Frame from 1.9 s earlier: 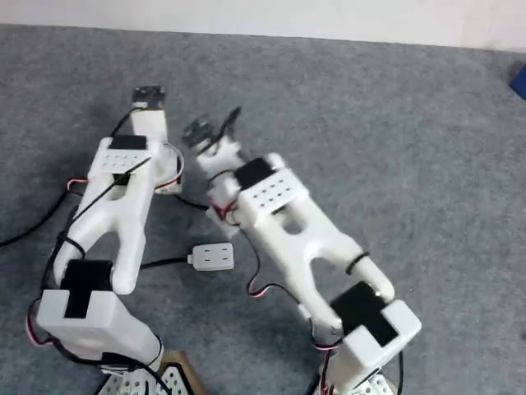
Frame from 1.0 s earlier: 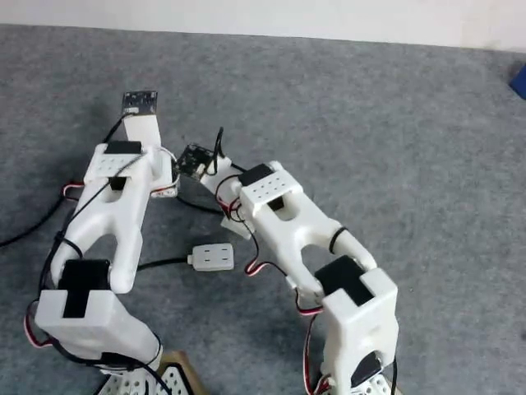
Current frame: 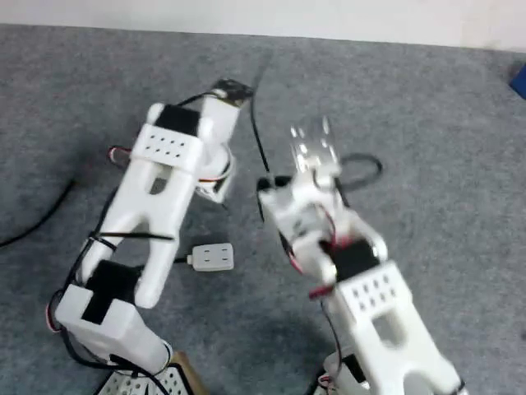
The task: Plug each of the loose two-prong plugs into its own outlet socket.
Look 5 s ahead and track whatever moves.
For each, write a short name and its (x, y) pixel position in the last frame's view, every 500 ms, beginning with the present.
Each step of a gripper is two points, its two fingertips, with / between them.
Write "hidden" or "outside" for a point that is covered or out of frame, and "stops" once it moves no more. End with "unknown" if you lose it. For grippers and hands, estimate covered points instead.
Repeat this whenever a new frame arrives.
white two-prong plug with black cord: (264, 156) (257, 159) (251, 161) (256, 166) (307, 179) (293, 197) (278, 215) (274, 227) (287, 230) (300, 233) (305, 235)
left gripper: (200, 184)/(210, 189) (226, 195)/(238, 202) (253, 206)/(265, 216) (212, 202)/(253, 230) (200, 200)/(249, 231) (192, 194)/(246, 229) (184, 189)/(244, 226) (179, 187)/(242, 226) (180, 191)/(242, 229) (181, 194)/(242, 232) (168, 196)/(238, 228)
right gripper: (281, 178)/(265, 181) (275, 184)/(259, 187) (268, 189)/(253, 193) (261, 193)/(245, 197) (278, 193)/(248, 204) (277, 192)/(253, 201) (275, 191)/(257, 198) (283, 193)/(269, 199) (305, 199)/(291, 207) (327, 205)/(313, 215) (320, 218)/(301, 227)

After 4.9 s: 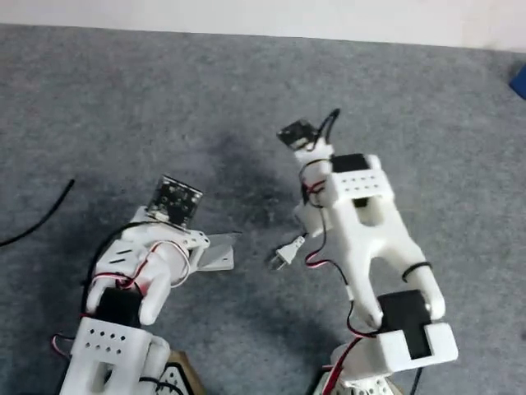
white two-prong plug with black cord: (305, 235) (305, 235) (305, 236) hidden hidden hidden (245, 153) (254, 160) (247, 191) (265, 224) (236, 221)
left gripper: (173, 196)/(242, 232) (145, 197)/(223, 211) (145, 197)/(224, 210) (145, 197)/(224, 210) (145, 197)/(224, 210) (145, 197)/(224, 210) (141, 194)/(226, 215) (174, 221)/(266, 258) (189, 216)/(261, 257) (191, 217)/(263, 258) (147, 217)/(218, 242)
right gripper: (322, 216)/(304, 227) (311, 227)/(291, 227) (304, 244)/(291, 235) (290, 227)/(277, 223) (276, 210)/(263, 211) (261, 193)/(249, 200) (256, 170)/(240, 175) (265, 181)/(246, 189) (253, 216)/(234, 225) (260, 228)/(245, 237) (240, 230)/(228, 240)

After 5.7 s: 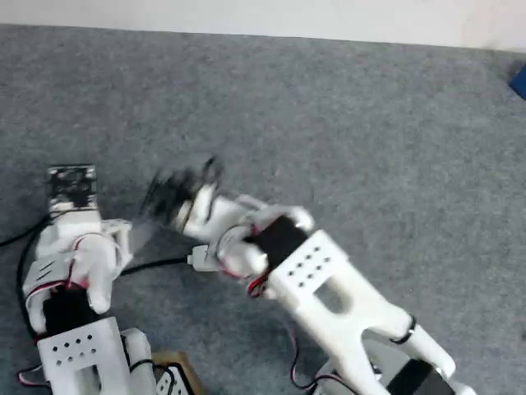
white two-prong plug with black cord: (196, 217) (197, 224) (199, 231) (198, 239) (195, 244) (192, 235) (187, 227) (192, 212) (201, 198) (252, 160) (261, 184)
white outlet socket with black cord: (201, 258) (201, 258) (201, 258) (201, 258) (202, 257) (203, 253) (204, 251) (213, 242) (205, 250) stops
left gripper: (86, 216)/(155, 219) (69, 231)/(134, 228) (52, 247)/(113, 237) (44, 255)/(103, 241) (43, 257)/(101, 243) (43, 257)/(101, 243) (43, 257)/(99, 244) (41, 257)/(99, 243) (41, 258)/(101, 244) (97, 233)/(178, 235) (128, 223)/(210, 234)
right gripper: (212, 232)/(205, 245) (216, 236)/(211, 250) (220, 240)/(216, 254) (222, 244)/(219, 258) (222, 246)/(218, 260) (220, 244)/(216, 257) (218, 241)/(213, 255) (221, 234)/(213, 246) (220, 222)/(210, 231) (256, 175)/(240, 181) (268, 179)/(254, 186)

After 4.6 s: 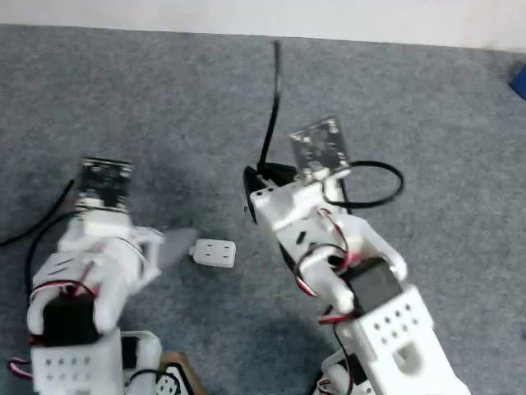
white two-prong plug with black cord: (265, 151) (260, 192) (256, 233) (252, 266) (253, 270) (253, 274) (257, 276) (268, 276) (272, 269) (272, 267) (268, 266)
left gripper: (111, 226)/(197, 232) (132, 222)/(214, 235) (154, 219)/(230, 237) (169, 215)/(242, 237) (160, 211)/(235, 225) (152, 208)/(228, 212) (146, 205)/(224, 204) (146, 204)/(224, 202) (146, 204)/(224, 202) (146, 204)/(224, 202) (144, 208)/(216, 206)
right gripper: (265, 164)/(247, 169) (269, 183)/(255, 190) (274, 202)/(263, 212) (277, 219)/(268, 231) (271, 226)/(260, 236) (265, 234)/(252, 242) (267, 239)/(253, 245) (280, 240)/(265, 244) (284, 236)/(269, 239) (282, 233)/(268, 236) (272, 236)/(258, 241)

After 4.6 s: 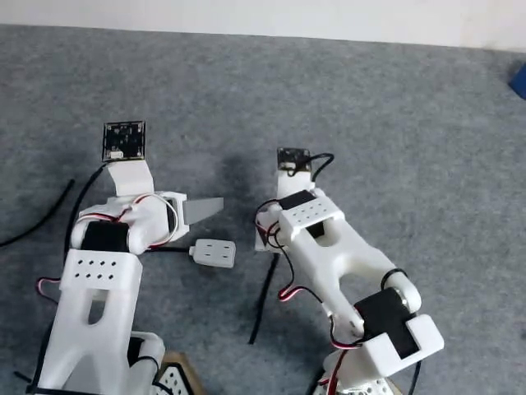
white two-prong plug with black cord: (272, 267) (267, 265) (262, 264) (259, 263) hidden hidden hidden hidden hidden hidden (225, 248)
left gripper: (146, 204)/(224, 202) (143, 209)/(214, 207) (140, 214)/(205, 212) (138, 212)/(207, 214) (142, 204)/(220, 216) (149, 208)/(225, 224) (138, 214)/(211, 226) (105, 215)/(175, 215) (72, 216)/(139, 204) (70, 221)/(137, 211) (69, 224)/(136, 215)
right gripper: (282, 233)/(267, 235) (269, 237)/(256, 242) (256, 241)/(244, 249) (248, 237)/(237, 245) (245, 230)/(233, 238) (233, 238)/(221, 246) (221, 239)/(210, 248) (220, 231)/(212, 242) (219, 222)/(214, 235) (220, 235)/(216, 248) (220, 244)/(217, 256)

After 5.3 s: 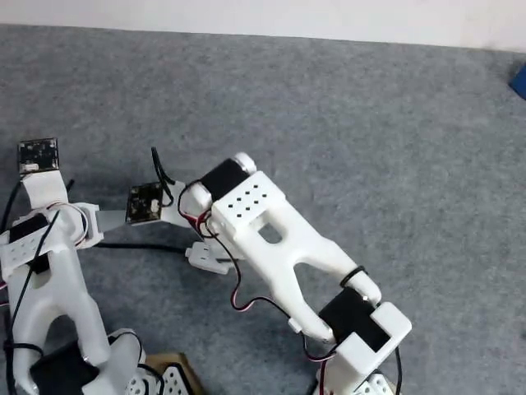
left gripper: (69, 224)/(136, 215) (69, 224)/(136, 216) (69, 224)/(136, 216) (69, 224)/(136, 216) (69, 224)/(136, 216) (87, 212)/(155, 211) (116, 184)/(189, 195) (137, 212)/(220, 230) (149, 244)/(225, 266) (155, 251)/(227, 274) (159, 252)/(229, 277)
right gripper: (220, 246)/(217, 258) (219, 244)/(215, 257) (217, 246)/(213, 258) (217, 246)/(213, 258) (218, 244)/(214, 260) (242, 208)/(220, 224) (316, 162)/(278, 173) (341, 208)/(318, 217) (334, 246)/(322, 255) (344, 262)/(333, 270) (359, 276)/(347, 279)

